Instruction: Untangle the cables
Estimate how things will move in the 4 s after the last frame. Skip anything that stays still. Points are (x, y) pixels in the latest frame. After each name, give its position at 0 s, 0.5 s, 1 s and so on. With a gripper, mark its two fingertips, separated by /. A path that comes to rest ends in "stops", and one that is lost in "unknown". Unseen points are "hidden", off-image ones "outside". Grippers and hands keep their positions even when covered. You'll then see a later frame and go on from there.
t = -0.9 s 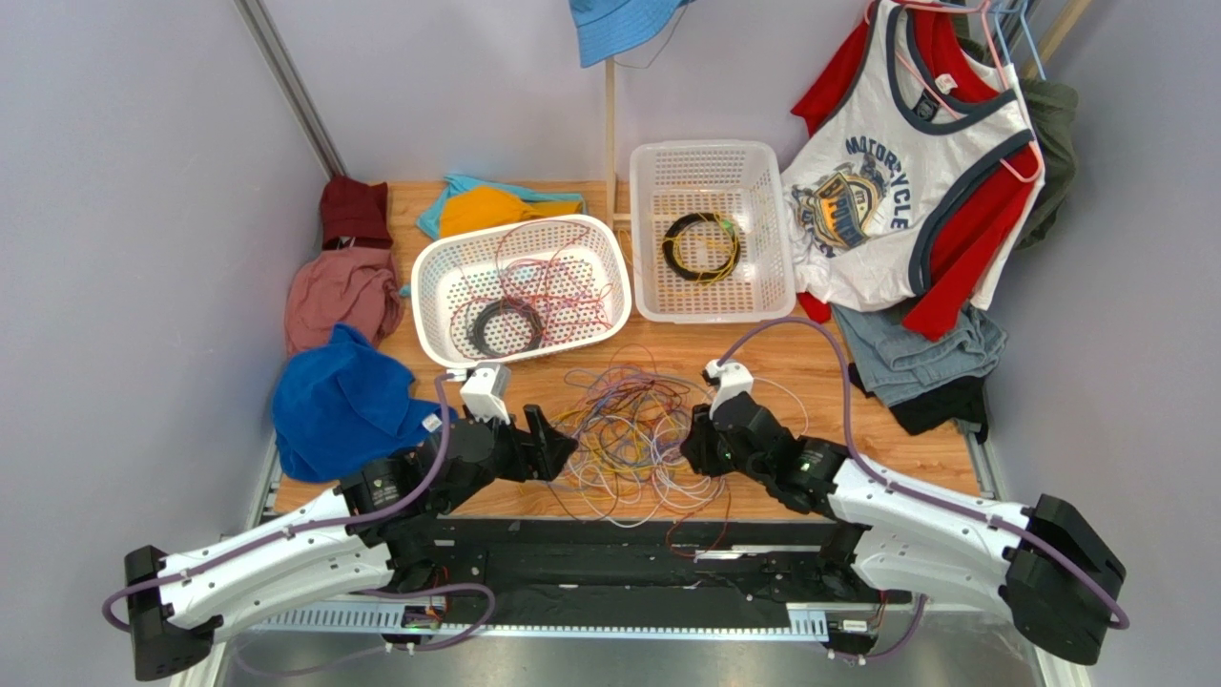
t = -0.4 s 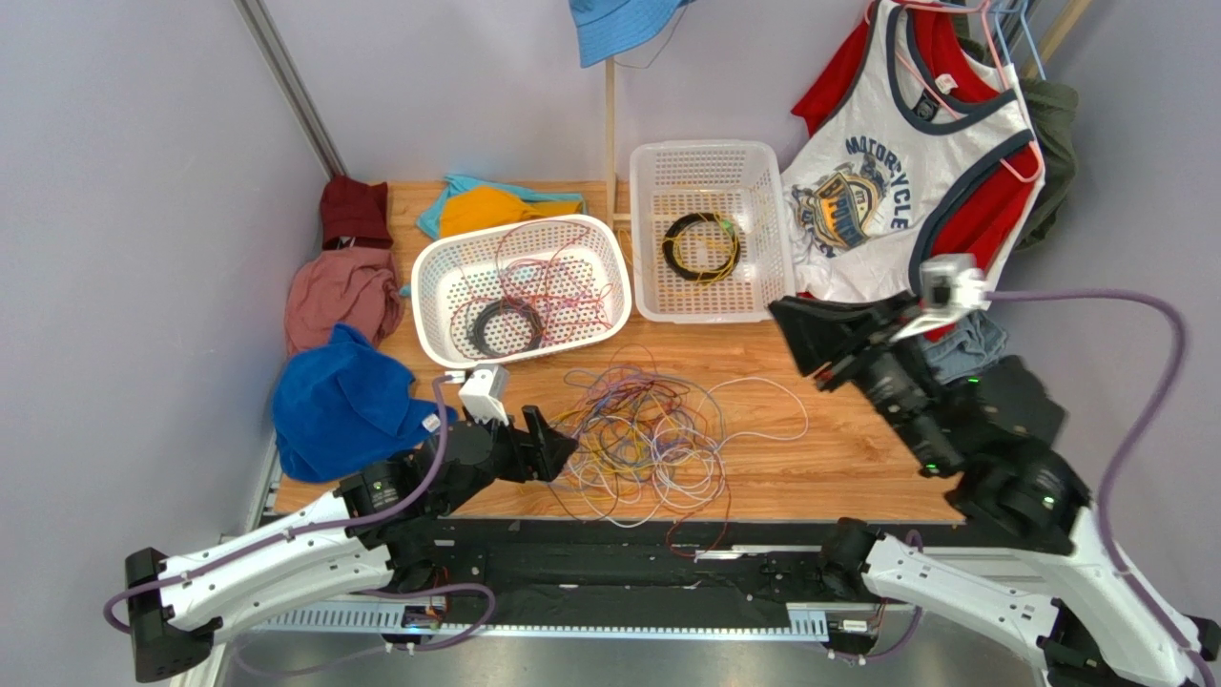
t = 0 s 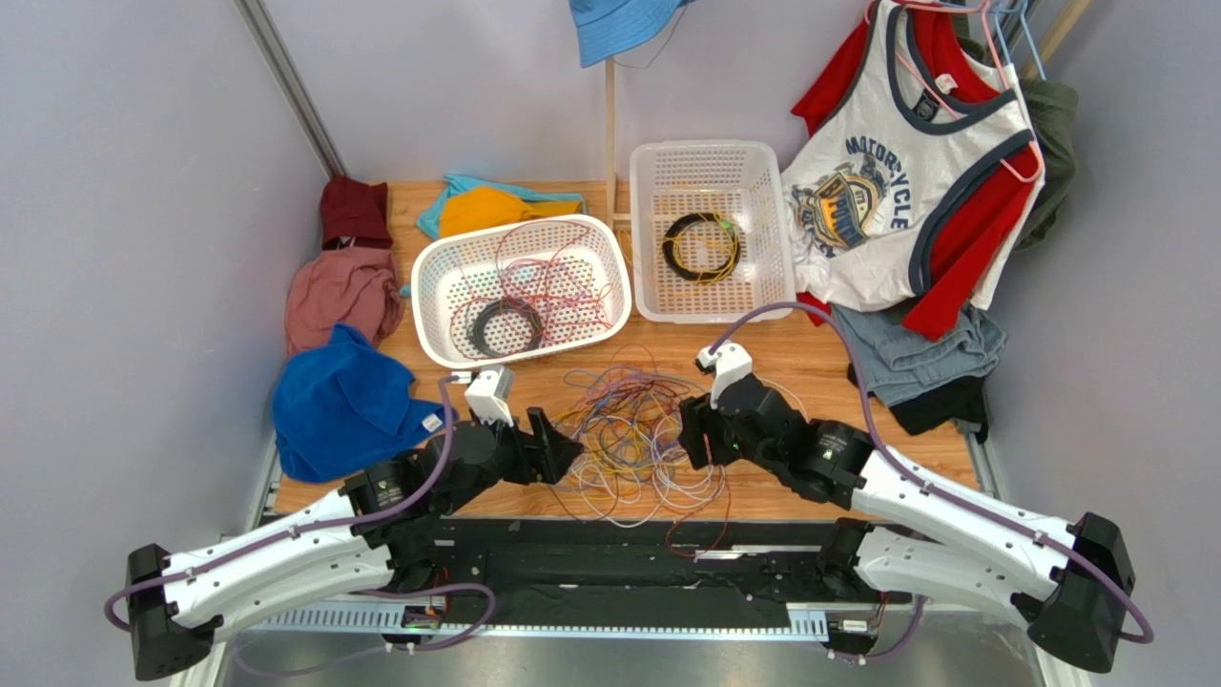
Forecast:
yellow cable: (622, 437) (622, 437) (658, 398) (854, 270) (729, 278) (709, 234) (702, 242) stops
robot's left gripper: (542, 440)/(581, 444) (541, 449)/(578, 452) (537, 447)/(574, 450) (568, 421)/(607, 434) (575, 431)/(616, 444) (562, 466)/(600, 471) (563, 468)/(602, 474) (561, 467)/(600, 474) (546, 458)/(581, 465)
robot's right gripper: (681, 436)/(713, 421) (661, 430)/(690, 417) (714, 315)/(714, 315) (911, 191)/(911, 191) (779, 172)/(779, 172) (743, 94)/(743, 94) (727, 102)/(727, 102) (711, 169)/(745, 175) (668, 337)/(695, 332)

